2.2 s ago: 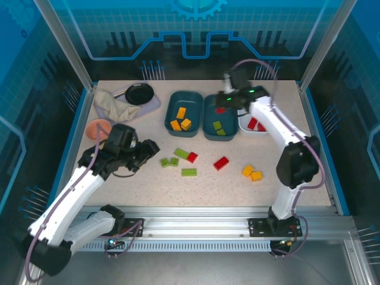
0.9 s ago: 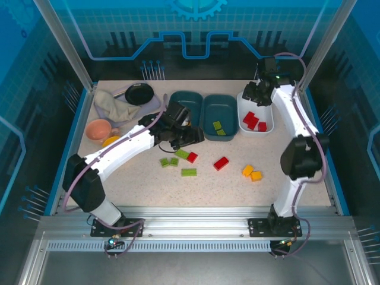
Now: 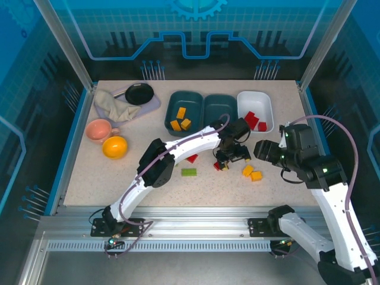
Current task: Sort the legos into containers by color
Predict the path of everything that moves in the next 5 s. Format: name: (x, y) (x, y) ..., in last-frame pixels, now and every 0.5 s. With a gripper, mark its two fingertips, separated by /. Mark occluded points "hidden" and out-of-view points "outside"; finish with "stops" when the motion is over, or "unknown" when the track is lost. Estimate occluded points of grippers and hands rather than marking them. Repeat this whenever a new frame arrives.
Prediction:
yellow square lego: (248, 170) (248, 170) (244, 165) (236, 156) (214, 134) (191, 112) (192, 115) stops
long green lego: (189, 172) (189, 172) (189, 172) (189, 172) (189, 172) (189, 172) (189, 172) (189, 172) (189, 172) (190, 171) (197, 162)
robot's left gripper: (228, 168)/(245, 162) (239, 177)/(251, 165) (245, 177)/(251, 170) (230, 154)/(237, 148) (188, 111)/(193, 105) (187, 117)/(194, 111) (179, 108)/(190, 97) (139, 146)/(153, 131) (127, 181)/(140, 164) (129, 184)/(141, 167) (146, 169)/(156, 154)
robot's right gripper: (258, 148)/(274, 153) (258, 156)/(274, 160) (259, 158)/(275, 162) (252, 153)/(266, 155) (218, 140)/(231, 140) (209, 131)/(222, 132) (190, 158)/(203, 150) (186, 177)/(196, 164) (187, 176)/(195, 165) (189, 174)/(193, 169) (200, 145)/(204, 142)

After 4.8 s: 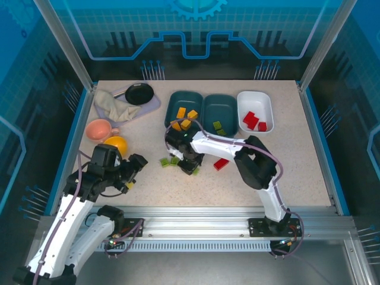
long green lego: (192, 169) (204, 151) (216, 133) (226, 119) hidden (226, 119) (226, 119) (226, 119) (226, 119) (226, 119) hidden
small red lego: hidden hidden hidden (191, 156) (191, 156) hidden (191, 156) (190, 157) (199, 156) (202, 154) hidden
robot's left gripper: (135, 180)/(146, 164) (156, 155)/(166, 140) (168, 148)/(179, 134) (165, 149)/(178, 136) (152, 151)/(165, 139) (144, 172)/(158, 160) (141, 174)/(155, 162) (141, 175)/(154, 162) (141, 175)/(154, 162) (143, 172)/(156, 160) (149, 164)/(161, 151)
robot's right gripper: (190, 171)/(194, 166) (218, 119)/(223, 118) (222, 116)/(229, 115) (215, 95)/(228, 94) (212, 146)/(227, 141) (189, 168)/(201, 156) (184, 161)/(200, 154) (185, 159)/(200, 156) (194, 158)/(206, 156) (196, 152)/(210, 151) (198, 156)/(208, 154)

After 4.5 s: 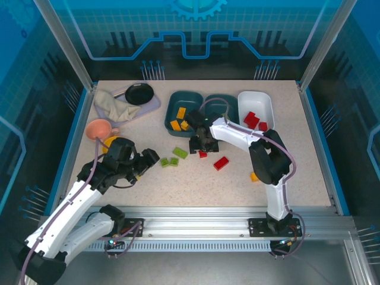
small red lego: (202, 154) hidden hidden hidden hidden (246, 109) stops
small green lego: (164, 162) (164, 162) (164, 162) (164, 162) (164, 162) (164, 162) (164, 162) (164, 162) (164, 162) (166, 152) (188, 134)
robot's left gripper: (144, 171)/(157, 159) (149, 164)/(161, 151) (150, 164)/(163, 151) (170, 140)/(184, 129) (189, 132)/(203, 123) (185, 138)/(200, 129) (161, 151)/(177, 143) (152, 163)/(167, 154) (158, 166)/(168, 159) (160, 165)/(166, 162) (190, 129)/(196, 126)
robot's right gripper: (196, 152)/(210, 151) (199, 156)/(208, 154) (202, 152)/(208, 151) (241, 110)/(247, 112) (243, 105)/(249, 108) (241, 96)/(252, 100) (208, 122)/(221, 121) (197, 155)/(211, 151) (191, 156)/(205, 152) (192, 155)/(205, 151) (227, 119)/(242, 124)

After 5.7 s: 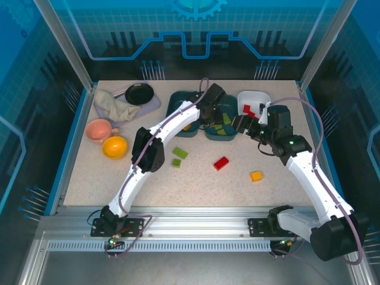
yellow square lego: (256, 176) (256, 176) (256, 176) (256, 176) (256, 176) (239, 156) (217, 131) (196, 107) (191, 104) (195, 107) (195, 107)
robot's left gripper: (212, 125)/(219, 124) (212, 127)/(220, 125) (211, 128)/(220, 126) (225, 131)/(240, 130) (249, 164)/(264, 173) (248, 172)/(259, 180) (250, 172)/(255, 175) (202, 109)/(208, 108) (188, 103)/(193, 100) (186, 107)/(196, 102) (167, 114)/(181, 104)
robot's right gripper: (235, 122)/(250, 128) (236, 123)/(250, 130) (236, 125)/(251, 131) (251, 129)/(268, 136) (268, 142)/(287, 148) (270, 150)/(287, 156) (266, 150)/(283, 156) (231, 132)/(246, 135) (200, 114)/(214, 118) (203, 116)/(217, 120) (209, 139)/(226, 139)

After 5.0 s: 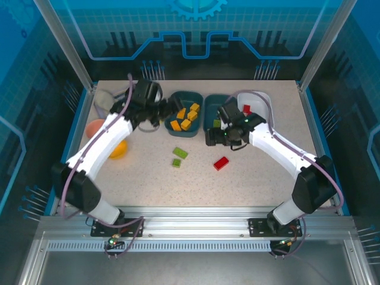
long red lego: (221, 163) (221, 163) (221, 163) (237, 143) (252, 123) (262, 106) (261, 107) hidden (261, 107) stops
robot's left gripper: (167, 118)/(181, 109) (159, 162)/(174, 155) (158, 163)/(173, 155) (159, 162)/(173, 155) (185, 132)/(199, 124) (210, 112)/(224, 104) (208, 115)/(222, 107) (155, 142)/(169, 133) (131, 172)/(146, 161) stops
robot's right gripper: (210, 141)/(227, 141) (212, 153)/(228, 161) (215, 160)/(225, 167) (218, 163)/(224, 166) (251, 120)/(257, 122) (259, 106)/(265, 107) (252, 102)/(264, 103) (191, 135)/(206, 129) (171, 157)/(186, 147) (173, 156)/(184, 148) (178, 155)/(186, 150)

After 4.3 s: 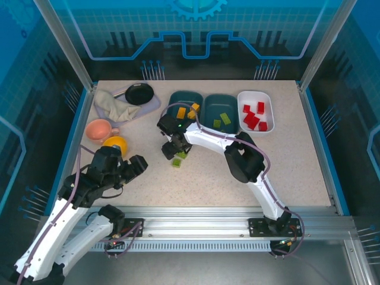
long green lego: (180, 153) (184, 153) (188, 152) (199, 141) (217, 115) (211, 111) stops
small green lego: (176, 163) (177, 163) (177, 164) (177, 164) (177, 164) (177, 164) (177, 164) (177, 164) (180, 159) (183, 153) (223, 122)
robot's left gripper: (129, 174)/(144, 164) (130, 174)/(145, 164) (133, 172)/(147, 161) (147, 162)/(161, 153) (172, 138)/(187, 130) (180, 127)/(195, 119) (151, 143)/(167, 136) (133, 167)/(150, 159) (131, 169)/(148, 161) (146, 164)/(162, 157) (171, 141)/(186, 134)
robot's right gripper: (170, 155)/(183, 146) (177, 154)/(186, 149) (181, 156)/(186, 152) (197, 137)/(203, 135) (214, 112)/(219, 113) (209, 109)/(219, 111) (184, 136)/(200, 135) (170, 163)/(187, 163) (174, 166)/(183, 167) (186, 148)/(192, 147) (222, 122)/(228, 122)

